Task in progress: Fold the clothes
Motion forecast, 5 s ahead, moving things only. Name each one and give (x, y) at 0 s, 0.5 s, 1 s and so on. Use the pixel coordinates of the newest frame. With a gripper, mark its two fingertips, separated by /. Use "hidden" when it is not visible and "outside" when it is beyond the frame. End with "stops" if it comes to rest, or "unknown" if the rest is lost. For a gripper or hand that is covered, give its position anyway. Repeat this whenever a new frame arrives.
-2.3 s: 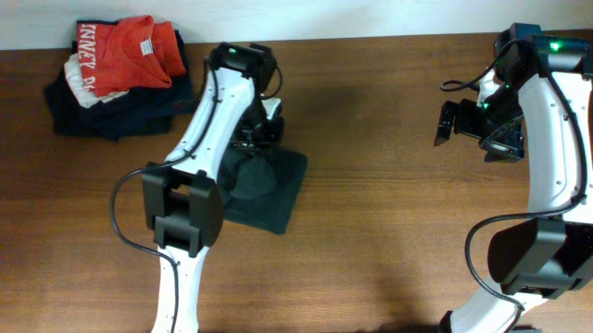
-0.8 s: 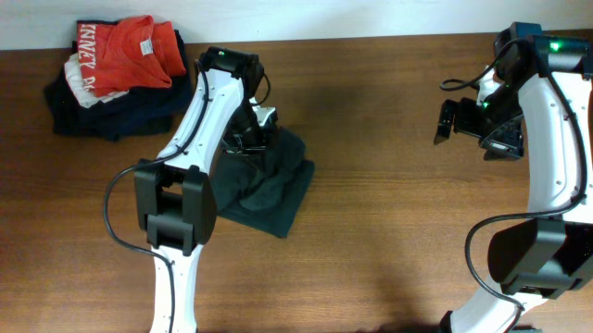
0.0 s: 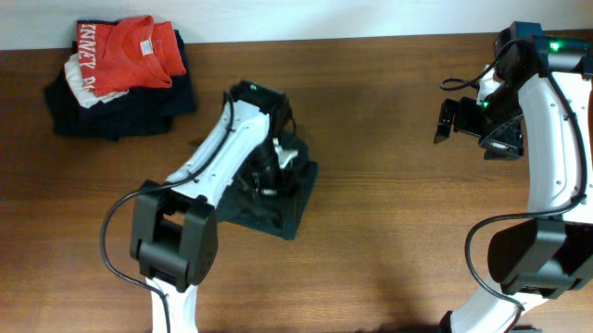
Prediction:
black Nike T-shirt: (264, 186) (265, 188) (266, 188) (280, 193) (284, 192) (283, 193) (283, 194) (283, 194) (283, 193) (293, 192) (293, 196)
robot's left gripper: (260, 218)/(296, 220) (217, 168)/(252, 158) (257, 166)/(257, 166) (315, 187)/(333, 191) (302, 165)/(329, 171) (308, 214)/(331, 220) (286, 148)/(319, 156) (285, 162)/(313, 160) (298, 171)/(302, 171) (341, 178)/(349, 180) (295, 138)/(331, 146)

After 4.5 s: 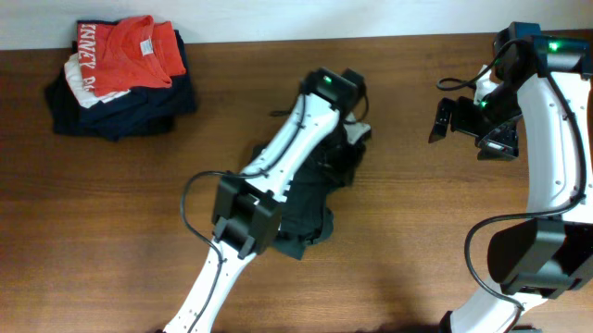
black Nike T-shirt: (293, 192) (293, 196) (293, 198) (294, 202) (293, 210) (291, 211) (291, 210) (304, 218) (310, 223) (310, 223) (342, 239)
robot's left gripper: (341, 178)/(349, 180) (295, 138)/(331, 146) (305, 235)/(334, 249) (316, 265)/(316, 265) (302, 229)/(328, 238) (232, 197)/(244, 196) (243, 198)/(255, 198) (239, 200)/(246, 200) (222, 172)/(229, 172) (271, 181)/(277, 183) (240, 173)/(249, 175)
robot's right gripper: (431, 140)/(477, 156) (431, 142)/(477, 158) (433, 144)/(479, 159) (435, 145)/(482, 159) (438, 144)/(485, 160) (322, 212)/(340, 208) (285, 286)/(325, 273) (328, 283)/(329, 282) (340, 263)/(387, 264) (341, 234)/(341, 234) (386, 244)/(395, 247)

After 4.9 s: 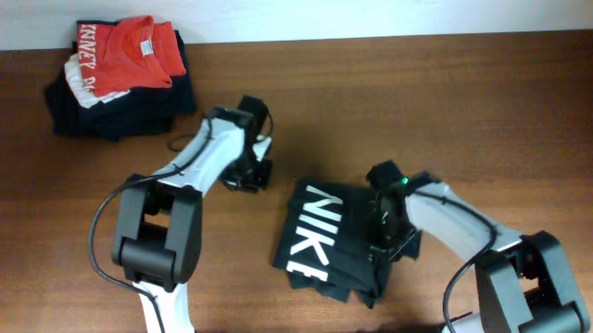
black Nike T-shirt: (342, 239) (341, 239) (340, 235) (275, 163) (165, 69) (125, 51) (122, 56) stops
robot's left gripper: (250, 192)/(257, 193) (259, 203)/(293, 204) (303, 229)/(313, 230) (239, 132)/(241, 133) (149, 70)/(151, 70) (87, 46)/(89, 46) (34, 27)/(72, 17) (93, 58)/(113, 55) (20, 36)/(87, 24) (68, 102)/(133, 100) (69, 101)/(133, 99)
robot's right gripper: (379, 259)/(380, 260) (445, 171)/(490, 195) (465, 175)/(509, 202) (465, 176)/(510, 202) (464, 181)/(510, 204) (466, 187)/(514, 209) (465, 191)/(514, 214) (465, 192)/(514, 215) (497, 192)/(554, 223) (516, 231)/(579, 264) (517, 231)/(580, 265)

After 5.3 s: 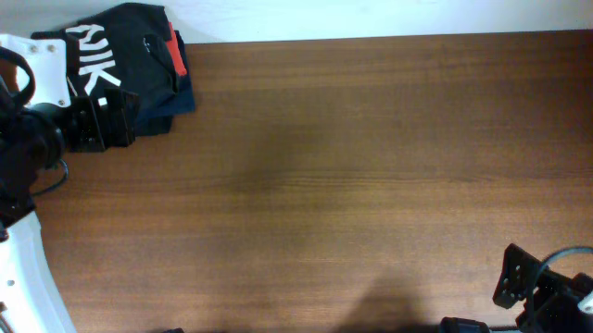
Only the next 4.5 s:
robot's left gripper: (69, 101)/(133, 100) (70, 101)/(134, 99) (70, 101)/(134, 99) (70, 101)/(134, 99) (70, 101)/(134, 99) (119, 91)/(184, 102) (157, 154)/(211, 166) (157, 202)/(210, 209) (161, 208)/(211, 214) (161, 208)/(211, 214)
robot's right gripper: (511, 243)/(576, 271) (464, 205)/(516, 214) (445, 187)/(491, 192) (428, 198)/(472, 203) stops

